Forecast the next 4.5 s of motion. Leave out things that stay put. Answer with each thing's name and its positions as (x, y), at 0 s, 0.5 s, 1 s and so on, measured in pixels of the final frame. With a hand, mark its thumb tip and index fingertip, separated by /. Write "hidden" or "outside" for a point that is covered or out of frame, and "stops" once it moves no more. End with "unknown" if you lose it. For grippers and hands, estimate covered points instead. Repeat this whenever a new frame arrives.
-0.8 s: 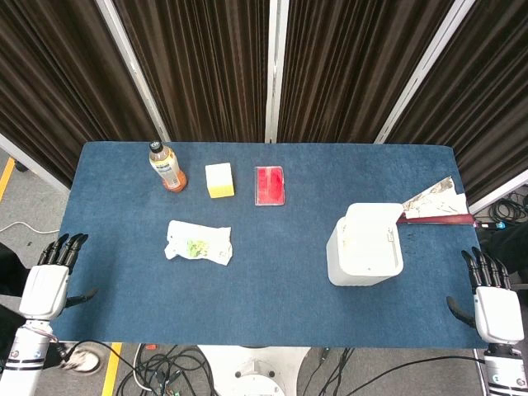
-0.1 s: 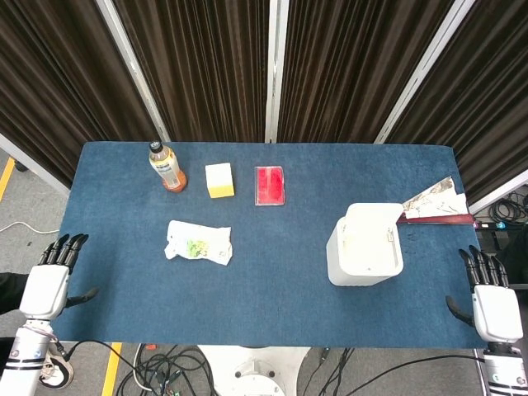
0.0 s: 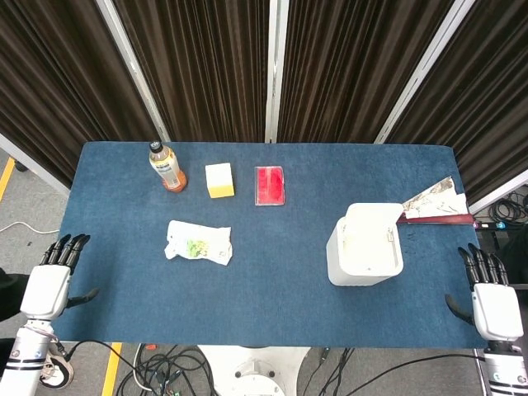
white trash can lid: (373, 217) (373, 217) (373, 217) (373, 217) (373, 220) (373, 234) (371, 244) stops
right robot hand: (446, 295)/(459, 247) (418, 256)/(423, 201) (394, 218)/(380, 170) (373, 203)/(351, 181) (365, 209)/(349, 206) (365, 228)/(353, 232) (367, 247)/(355, 251) (367, 252)/(357, 254) (367, 252)/(358, 252) (372, 248)/(361, 252)

